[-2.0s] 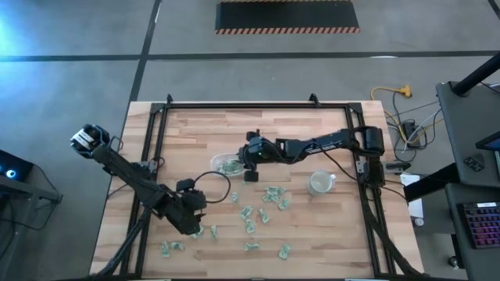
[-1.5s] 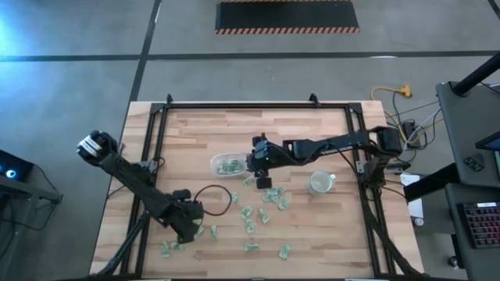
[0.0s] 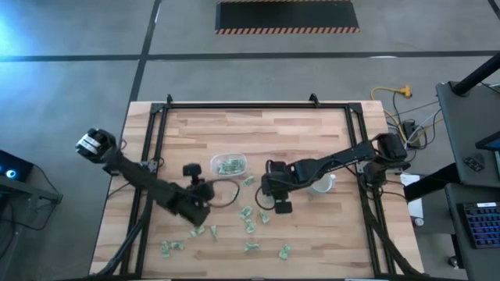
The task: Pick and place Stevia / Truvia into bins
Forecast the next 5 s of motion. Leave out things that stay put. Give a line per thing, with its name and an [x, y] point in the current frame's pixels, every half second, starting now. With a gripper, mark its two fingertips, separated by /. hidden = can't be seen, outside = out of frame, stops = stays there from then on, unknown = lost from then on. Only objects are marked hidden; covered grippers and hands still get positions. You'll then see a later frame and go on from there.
green sweetener packet: [248, 181] [248, 181] [248, 181] [248, 181] [248, 181] hidden hidden hidden [235, 162] hidden hidden
robot's left gripper: [213, 179]/[213, 180] [221, 161]/[221, 161] [223, 160]/[224, 168] [215, 182]/[216, 193] [210, 199]/[210, 211] [208, 201]/[208, 213] [208, 202]/[208, 213] [194, 207]/[195, 218] [190, 211]/[191, 222] [188, 214]/[190, 225] [185, 217]/[186, 228]
robot's right gripper: [272, 194]/[272, 190] [271, 201]/[271, 198] [258, 192]/[257, 186] [255, 180]/[254, 173] [252, 180]/[251, 173] [251, 181]/[251, 175] [254, 178]/[254, 178] [254, 166]/[254, 166] [234, 160]/[234, 160] [232, 159]/[232, 158] [232, 163]/[232, 155]

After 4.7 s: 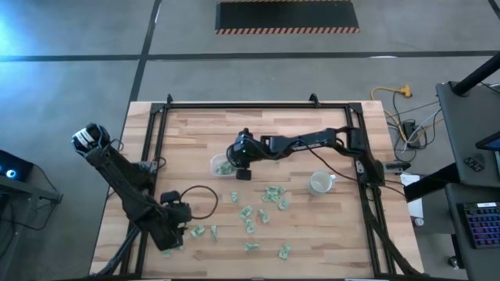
green sweetener packet: hidden hidden hidden hidden hidden [208, 173] [217, 168] [227, 162] stops
robot's left gripper: [186, 217]/[187, 228] [185, 215]/[185, 226] [184, 214]/[184, 221] [186, 217]/[186, 218] [201, 194]/[201, 194] [213, 174]/[213, 174] [221, 163]/[221, 163] [222, 160]/[223, 168] [219, 165]/[220, 175] [202, 191]/[203, 201] [200, 211]/[199, 222]
robot's right gripper: [232, 160]/[233, 156] [236, 172]/[235, 164] [252, 194]/[250, 186] [271, 212]/[268, 204] [280, 209]/[279, 200] [286, 209]/[285, 200] [287, 209]/[286, 200] [286, 208]/[285, 201] [285, 203]/[285, 203] [262, 192]/[262, 192] [245, 168]/[245, 168]

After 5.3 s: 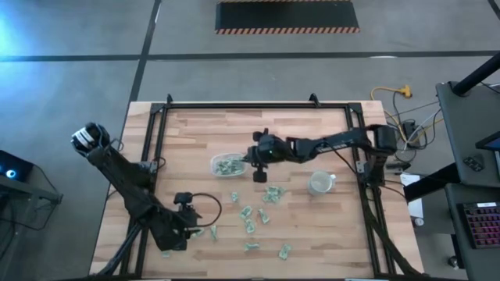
green sweetener packet: [198, 231] [198, 231] [198, 231] [198, 231] hidden hidden hidden hidden [232, 164] stops
green sweetener packet: [240, 160] [233, 163] stops
robot's left gripper: [201, 219]/[201, 230] [203, 223]/[202, 234] [201, 226]/[200, 236] [195, 224]/[195, 234] [195, 229]/[194, 239] [193, 232]/[193, 233] [204, 203]/[204, 204] [215, 171]/[215, 171] [223, 161]/[223, 162] [227, 157]/[228, 166] [227, 156]/[229, 167]
robot's right gripper: [242, 160]/[242, 160] [233, 164]/[233, 164] [232, 163]/[232, 162] [233, 167]/[232, 159] [247, 179]/[245, 172] [269, 198]/[267, 192] [288, 218]/[287, 213] [288, 227]/[288, 223] [289, 231]/[288, 226] [287, 239]/[285, 233] [288, 255]/[285, 250]

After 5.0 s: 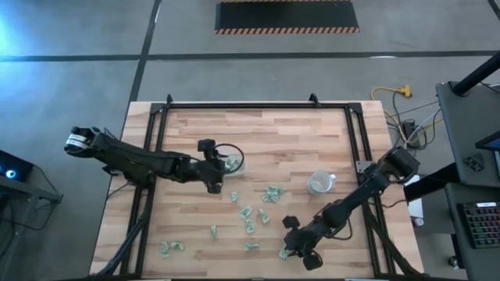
green sweetener packet: [284, 252] [284, 248] [282, 243] [278, 232] [260, 205] [243, 168] [237, 160] [236, 162] stops
robot's left gripper: [227, 156]/[229, 167] [222, 161]/[223, 173] [222, 165]/[223, 177] [222, 167]/[223, 179] [215, 181]/[215, 193] [202, 203]/[202, 215] [205, 208]/[205, 219] [206, 207]/[206, 219] [216, 201]/[216, 213] [230, 195]/[230, 205] [235, 196]/[235, 204]
robot's right gripper: [288, 255]/[285, 250] [287, 250]/[286, 246] [284, 240]/[284, 240] [279, 231]/[279, 231] [260, 203]/[260, 203] [242, 165]/[242, 165] [240, 159]/[240, 159] [238, 163]/[238, 162] [241, 170]/[240, 163] [262, 177]/[261, 171] [276, 174]/[276, 168]

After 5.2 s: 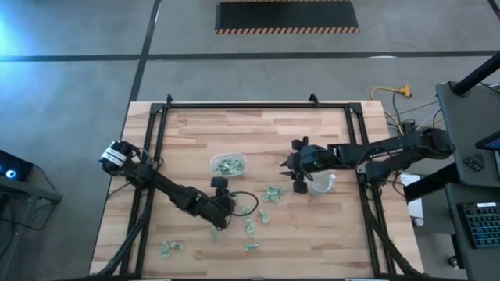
green sweetener packet: [234, 197] [234, 197] [231, 180] [230, 175] [228, 169] [227, 165] stops
robot's left gripper: [235, 195]/[235, 202] [236, 198]/[236, 199] [232, 183]/[232, 183] [222, 165]/[222, 165] [222, 161]/[223, 164] [220, 161]/[223, 171] [216, 175]/[218, 186] stops
robot's right gripper: [280, 173]/[280, 167] [282, 174]/[282, 169] [281, 174]/[281, 170] [279, 174]/[279, 170] [278, 180]/[278, 175] [270, 199]/[268, 193] [268, 195]/[267, 190] [268, 195]/[267, 190] [267, 196]/[267, 191] [268, 194]/[267, 192] [263, 189]/[263, 189]

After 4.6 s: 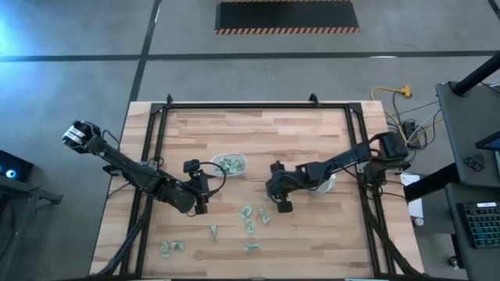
green sweetener packet: hidden hidden [244, 164] [237, 164] [231, 163] stops
robot's left gripper: [216, 177]/[218, 188] [216, 177]/[218, 188] [216, 178]/[218, 190] [215, 179]/[217, 191] [215, 181]/[217, 192] [215, 208]/[212, 220] [215, 223]/[212, 234] [214, 225]/[212, 232] [215, 225]/[214, 228] stops
robot's right gripper: [267, 193]/[267, 192] [258, 184]/[258, 184] [238, 159]/[238, 159] [232, 157]/[232, 157] [232, 161]/[233, 155] [248, 169]/[247, 161] [264, 182]/[263, 174] [268, 184]/[266, 178] stops

